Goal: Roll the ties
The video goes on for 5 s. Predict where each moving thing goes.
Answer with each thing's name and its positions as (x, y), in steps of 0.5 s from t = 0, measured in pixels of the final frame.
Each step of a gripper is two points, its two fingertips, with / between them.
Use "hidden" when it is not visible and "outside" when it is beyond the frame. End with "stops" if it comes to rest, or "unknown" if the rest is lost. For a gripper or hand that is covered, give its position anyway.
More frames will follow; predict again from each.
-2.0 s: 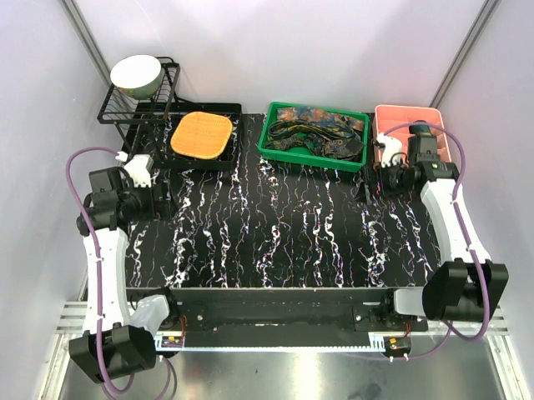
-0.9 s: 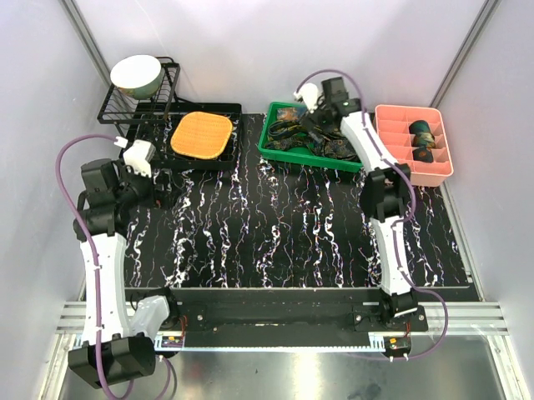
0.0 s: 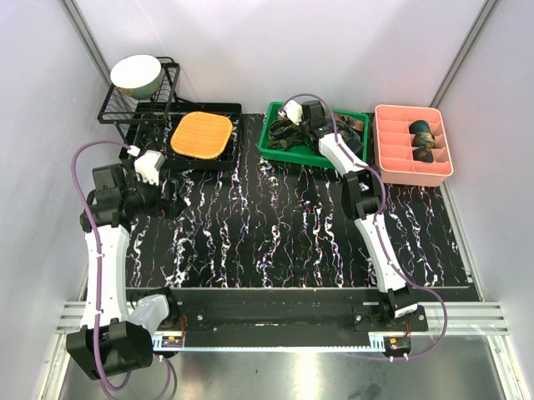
left gripper: (184, 214)/(188, 201) (184, 215)/(188, 202) (184, 216)/(188, 203) (184, 216)/(188, 203) (184, 216)/(188, 203) (184, 216)/(188, 203) (184, 216)/(188, 203) (184, 215)/(189, 202) (191, 206)/(198, 194) (218, 186)/(225, 174) (268, 151)/(273, 140)
right gripper: (302, 142)/(310, 147) (301, 141)/(309, 146) (300, 141)/(307, 145) (300, 133)/(305, 137) (300, 129)/(305, 133) (301, 134)/(308, 139) (304, 132)/(309, 135) (307, 124)/(311, 126) (309, 122)/(313, 124) (312, 122)/(316, 125) (317, 124)/(320, 127)

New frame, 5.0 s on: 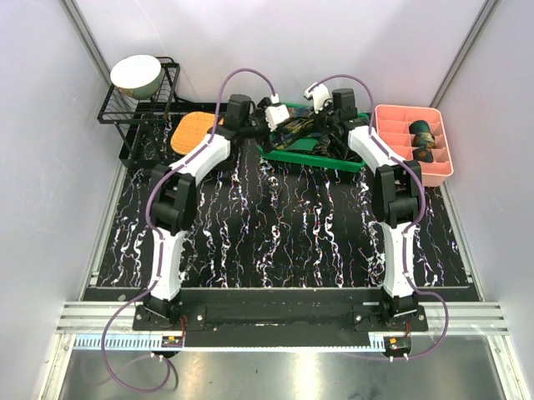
blue tie with yellow flowers: (302, 129) (302, 129) (301, 129) (300, 131) (297, 130) (285, 117) (279, 156) (276, 243) (267, 252) (266, 250) (266, 244)
left gripper: (268, 151)/(273, 140) (280, 148)/(285, 137) (285, 146)/(289, 136) (285, 145)/(289, 138) (285, 139)/(288, 134) (283, 103)/(286, 99) (278, 131)/(281, 128) (269, 220)/(273, 217) (256, 229)/(259, 227) (251, 229)/(255, 225) (234, 230)/(247, 220)
right gripper: (317, 124)/(320, 127) (316, 124)/(320, 127) (314, 125)/(318, 129) (311, 125)/(317, 132) (312, 124)/(319, 134) (330, 114)/(340, 125) (339, 133)/(350, 143) (334, 185)/(346, 189) (301, 227)/(314, 228) (284, 243)/(292, 247) (287, 222)/(291, 225)

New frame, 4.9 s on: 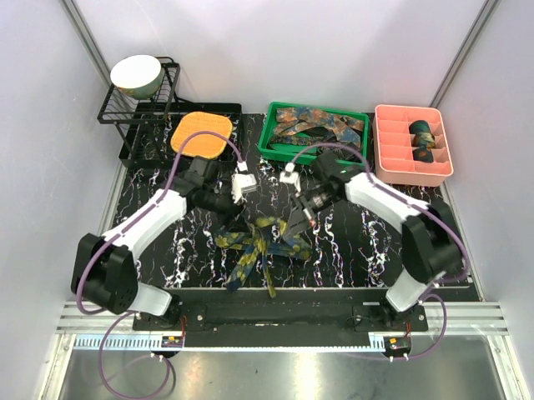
blue tie with yellow flowers: (262, 247) (281, 235) (300, 228) (315, 231) (316, 230) (317, 224) stops
left gripper: (237, 232)/(249, 223) (225, 224)/(241, 213) (218, 220)/(237, 209) (230, 233)/(247, 223) (248, 251)/(258, 239) (262, 209)/(266, 207) (239, 211)/(253, 201) (214, 225)/(231, 213) (210, 225)/(226, 213) (206, 226)/(221, 213) (203, 225)/(219, 213)
right gripper: (284, 233)/(288, 235) (299, 188)/(302, 192) (308, 160)/(310, 164) (301, 178)/(304, 182) (315, 192)/(319, 195) (330, 225)/(336, 229) (320, 202)/(335, 206) (274, 201)/(288, 210) (269, 205)/(282, 213) (267, 206)/(277, 213) (276, 195)/(281, 199)

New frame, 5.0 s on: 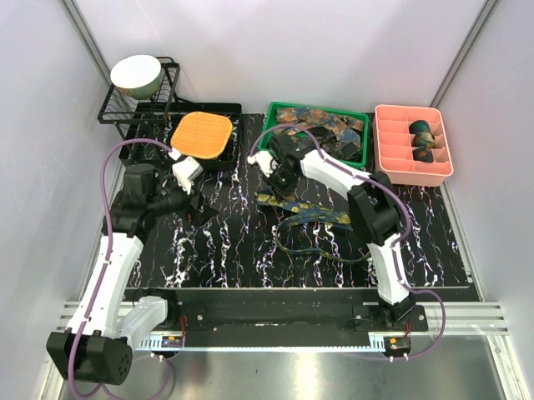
blue tie with yellow flowers: (317, 221) (319, 221) (284, 186) (326, 196) (341, 199) (349, 208) (344, 220) (335, 231) (329, 242) (333, 242) (328, 242)
left gripper: (203, 225)/(219, 212) (203, 226)/(219, 213) (217, 241)/(233, 229) (249, 233)/(263, 221) (278, 209)/(289, 200) (268, 211)/(273, 207) (248, 223)/(252, 221) (230, 237)/(233, 234) (215, 248)/(218, 244) (224, 247)/(229, 237) (225, 242)/(229, 235)
right gripper: (276, 195)/(281, 198) (282, 187)/(287, 190) (290, 116)/(294, 120) (348, 146)/(351, 151) (370, 154)/(373, 158) (394, 165)/(397, 170) (399, 183)/(403, 187) (397, 202)/(401, 205) (395, 217)/(401, 221) (402, 218)/(414, 225) (409, 229)/(420, 234)

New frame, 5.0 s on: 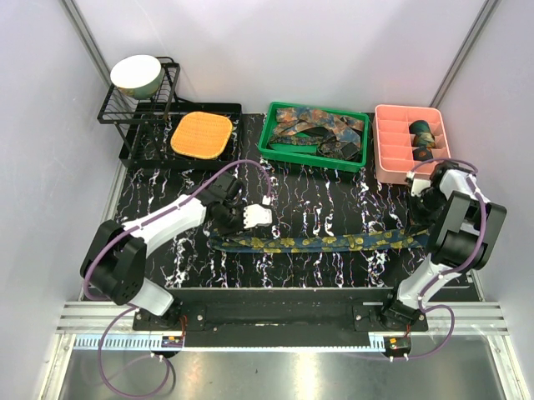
blue tie with yellow flowers: (328, 242) (328, 242) (328, 242) (327, 242) (323, 243) (319, 244) (319, 244) (324, 242) (336, 237) (348, 233) (358, 231)
left gripper: (225, 242)/(229, 235) (225, 242)/(229, 236) (224, 243)/(226, 238) (220, 246)/(222, 242) (208, 249)/(211, 245) (197, 253)/(199, 248) (197, 241)/(201, 231) (204, 235)/(208, 223) (218, 235)/(222, 227) (232, 236)/(235, 230) (252, 238)/(255, 232)
right gripper: (409, 229)/(420, 233) (417, 236)/(423, 241) (419, 238)/(424, 241) (419, 238)/(424, 241) (419, 238)/(424, 241) (418, 237)/(423, 241) (387, 216)/(398, 223) (371, 209)/(383, 217) (371, 219)/(381, 225) (371, 229)/(379, 233) (388, 229)/(395, 233)

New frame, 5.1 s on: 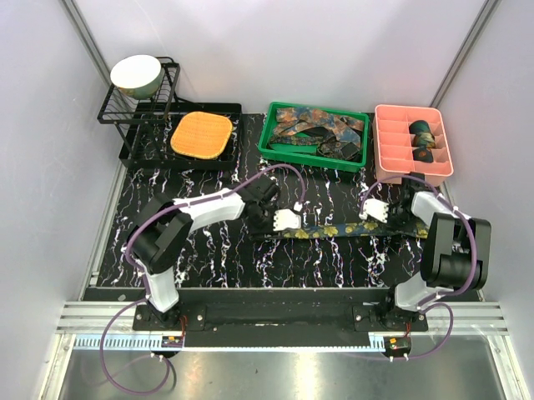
left gripper: (258, 238)/(260, 233) (249, 240)/(258, 230) (256, 233)/(268, 224) (266, 234)/(272, 228) (266, 236)/(269, 231) (265, 236)/(266, 231) (264, 235)/(266, 231) (264, 235)/(265, 231) (264, 235)/(265, 231) (262, 234)/(264, 230) (259, 233)/(260, 229)
right gripper: (394, 228)/(400, 233) (389, 222)/(405, 229) (324, 199)/(338, 199) (289, 214)/(297, 217) (274, 226)/(278, 229) (275, 225)/(282, 227) (281, 213)/(292, 215) (291, 222)/(309, 231) (297, 222)/(314, 229) (304, 230)/(322, 237) (309, 233)/(327, 239)

